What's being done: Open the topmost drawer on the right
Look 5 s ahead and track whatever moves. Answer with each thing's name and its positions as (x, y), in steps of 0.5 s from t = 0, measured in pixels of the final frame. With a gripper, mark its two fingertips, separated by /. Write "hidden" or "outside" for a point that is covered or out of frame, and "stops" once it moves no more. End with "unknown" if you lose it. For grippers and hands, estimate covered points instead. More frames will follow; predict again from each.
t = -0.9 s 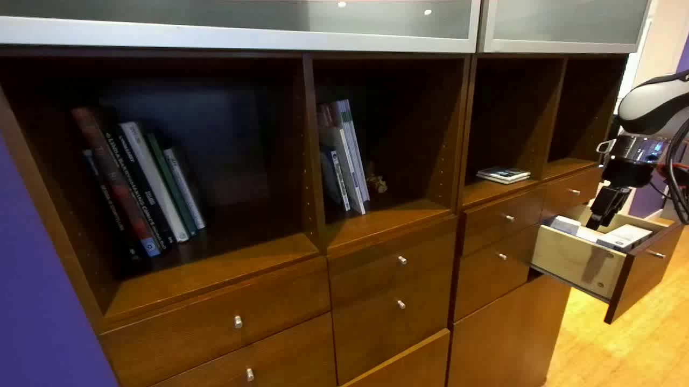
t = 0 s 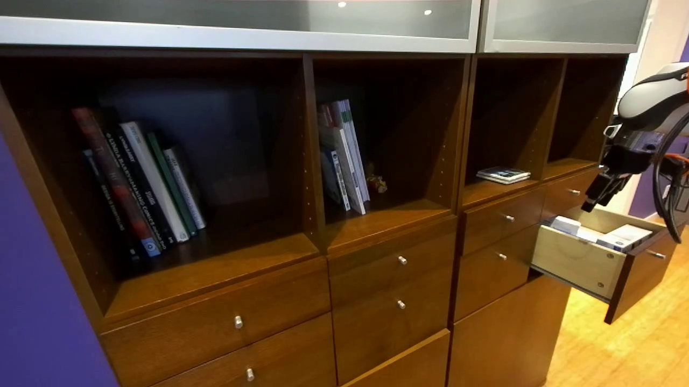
wooden drawer with silver knob: (570, 195) (570, 195) (570, 195) (570, 195) (570, 195) (571, 195) (573, 197) (582, 201) (600, 207) (610, 209) (614, 210)
gripper: (602, 204)/(587, 210) (612, 186)/(593, 194) (604, 188)/(585, 196) (591, 190)/(574, 196) (587, 193)/(575, 197) (580, 195)/(576, 196) (582, 195)/(580, 196) (606, 200)/(603, 201) (649, 210)/(646, 211) (672, 215)/(670, 216) outside/(688, 220)

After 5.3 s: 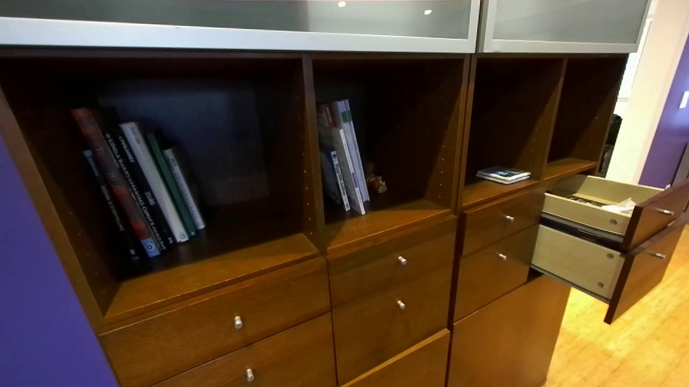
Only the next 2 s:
gripper: outside (671, 182)/(658, 189) (646, 182)/(631, 190) (657, 190)/(642, 199) (668, 192)/(653, 202)

